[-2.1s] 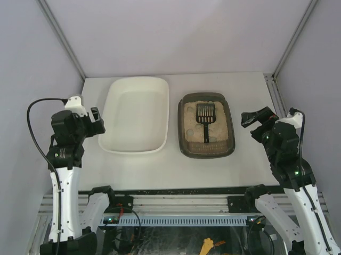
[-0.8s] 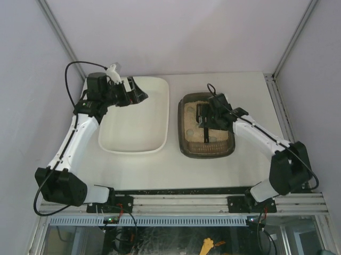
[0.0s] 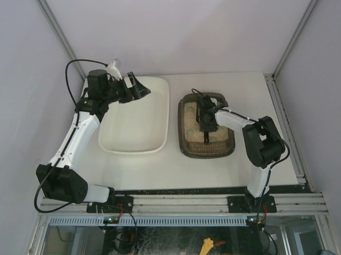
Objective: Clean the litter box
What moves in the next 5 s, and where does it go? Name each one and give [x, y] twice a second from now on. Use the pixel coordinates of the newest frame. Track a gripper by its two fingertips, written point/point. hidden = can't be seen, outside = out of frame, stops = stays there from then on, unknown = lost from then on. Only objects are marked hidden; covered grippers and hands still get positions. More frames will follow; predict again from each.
black slotted litter scoop: [206, 118] [206, 114] [203, 112] [200, 112] [195, 114] [193, 115] [194, 107] [195, 109] [200, 112] [215, 121] [213, 126]
robot's left gripper: [136, 95]/[150, 91] [152, 94]/[164, 93] [171, 95]/[182, 99] [183, 98]/[192, 101] [186, 98]/[192, 99] [188, 103]/[188, 103] [185, 97]/[185, 97] [186, 98]/[186, 98] [180, 101]/[190, 99] [162, 100]/[174, 90] [175, 122]/[187, 109]
robot's right gripper: [204, 131]/[209, 131] [207, 126]/[208, 126] [205, 124]/[207, 124] [202, 124]/[204, 124] [198, 127]/[200, 127] [195, 130]/[205, 129] [196, 132]/[204, 133] [193, 128]/[195, 129] [197, 129]/[199, 130] [214, 137]/[216, 138] [214, 139]/[216, 140]

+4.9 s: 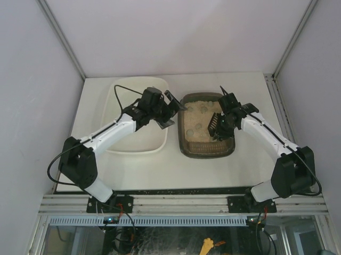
black slotted litter scoop: [215, 127] [206, 123] [203, 121] [207, 123] [210, 122] [214, 122] [209, 120] [200, 115] [188, 110] [154, 105] hidden
grey-green litter clump: [198, 126] [198, 126] [196, 125] [198, 122] [206, 122] [213, 123] [209, 121] [197, 118] [182, 115] [151, 109] [146, 113]
robot's left gripper: [174, 121]/[186, 109] [175, 121]/[186, 108] [171, 118]/[182, 105] [140, 96]/[158, 92] [113, 110]/[131, 108] [111, 115]/[129, 113] [112, 117]/[130, 114] [106, 115]/[124, 111] [89, 113]/[105, 106] [84, 115]/[100, 107] [83, 115]/[99, 107]
robot's right gripper: [215, 139]/[217, 140] [207, 138]/[208, 139] [201, 137]/[202, 138] [206, 139]/[207, 140] [212, 141]/[212, 141] [211, 139]/[211, 140] [206, 139]/[206, 139] [204, 135]/[205, 136] [185, 131]/[185, 131] [154, 124]/[155, 124] [159, 129]/[161, 128]

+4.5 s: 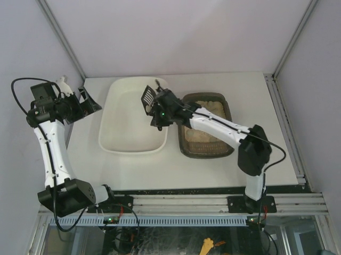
black slotted litter scoop: [152, 105] hidden hidden [200, 117] [202, 116] [199, 112] [199, 112] [201, 115] [206, 121] [210, 124] [211, 123]
grey-green litter clump: [148, 108] [146, 114] [144, 119] [146, 121] stops
grey-green litter clump: hidden hidden hidden [190, 109] [190, 109] [190, 109] [192, 110] [194, 111] [199, 117] [202, 119] [203, 120]
robot's left gripper: [84, 115]/[100, 107] [83, 115]/[99, 107] [98, 112]/[114, 106] [145, 100]/[159, 93] [171, 110]/[183, 100] [171, 107]/[183, 97] [166, 106]/[178, 96] [156, 105]/[170, 97] [124, 106]/[144, 106] [106, 112]/[128, 115] [107, 112]/[128, 114]
robot's right gripper: [153, 124]/[155, 124] [160, 128]/[161, 127] [168, 129]/[169, 128] [199, 130]/[201, 130] [202, 131]/[203, 131] [197, 129]/[198, 130] [191, 129]/[192, 129] [195, 133]/[196, 133] [200, 143]/[200, 144] [204, 144]/[205, 144] [205, 140]/[205, 141]

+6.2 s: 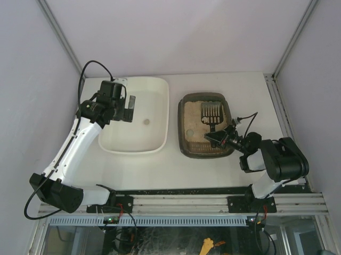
black slotted litter scoop: [212, 118] [202, 119] [185, 117] [162, 112] [147, 122] [156, 117] [181, 120] [211, 133] [203, 134] [198, 130] [197, 126]
grey-green litter clump: [205, 120] [195, 121] [179, 121] [158, 117] hidden [142, 146] stops
grey-green litter clump: [190, 132] [190, 132] [190, 132] [190, 132] [190, 132] hidden hidden [190, 132] [190, 132] [189, 131] [189, 123]
robot's left gripper: [107, 112]/[128, 115] [115, 116]/[134, 120] [122, 119]/[136, 121] [111, 116]/[125, 113] [92, 120]/[109, 110] [92, 120]/[109, 109] [136, 110]/[153, 102] [174, 118]/[189, 106] [174, 120]/[188, 108] [169, 122]/[183, 109] [166, 120]/[180, 108]
robot's right gripper: [204, 134]/[204, 135] [201, 136]/[201, 136] [182, 136]/[183, 136] [163, 134]/[164, 134] [157, 145]/[158, 144] [163, 140]/[165, 139] [203, 131]/[204, 131] [211, 148]/[212, 149] [201, 146]/[203, 147] [196, 139]/[197, 140] [196, 140]/[196, 141]

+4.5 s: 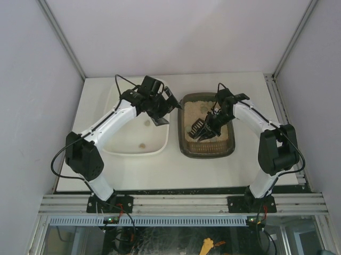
black slotted litter scoop: [198, 130] [198, 126] [205, 129] [212, 125] [214, 124] [204, 122] [180, 106] [155, 102] [144, 113] [169, 117] [195, 121]
grey-green litter clump: [189, 131] [189, 123] [197, 123] [206, 120] [209, 124] [199, 124] [175, 109] hidden hidden hidden hidden
robot's left gripper: [169, 122]/[183, 109] [166, 120]/[181, 108] [155, 118]/[172, 111] [126, 103]/[146, 99] [117, 101]/[137, 95] [115, 105]/[134, 99] [79, 109]/[95, 96] [65, 124]/[78, 108] [68, 129]/[81, 114] [74, 126]/[88, 112] [98, 126]/[113, 115]
robot's right gripper: [196, 139]/[197, 140] [195, 140]/[196, 141] [203, 149]/[204, 150] [209, 144]/[209, 144] [208, 142]/[208, 143] [203, 142]/[203, 143] [183, 125]/[183, 126] [152, 122]/[153, 122] [155, 130]/[156, 130] [158, 126]/[159, 125] [203, 119]/[205, 119]

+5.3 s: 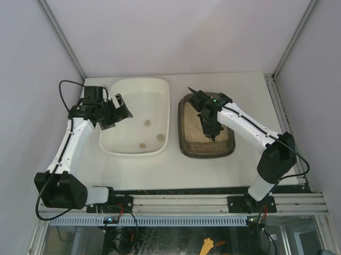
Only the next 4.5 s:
black slotted litter scoop: [209, 123] [209, 119] [203, 113] [204, 113] [205, 112] [204, 115] [204, 121] [204, 126] [201, 127] [206, 126]
grey-green litter clump: hidden hidden hidden hidden [200, 108] [199, 111] [198, 116] [197, 121] [197, 121] [203, 121]
robot's left gripper: [116, 124]/[132, 116] [143, 121]/[158, 111] [137, 115]/[153, 107] [135, 114]/[151, 107] [135, 115]/[151, 108] [135, 116]/[151, 109] [132, 119]/[148, 113] [109, 121]/[126, 113] [100, 126]/[117, 117] [100, 126]/[117, 117]
robot's right gripper: [213, 136]/[214, 136] [215, 134]/[216, 134] [208, 128]/[210, 128] [200, 131]/[202, 131] [198, 130]/[199, 131] [193, 129]/[194, 130] [196, 134]/[197, 134] [197, 146]/[197, 147] [193, 143]/[193, 144] [195, 143]/[195, 144]

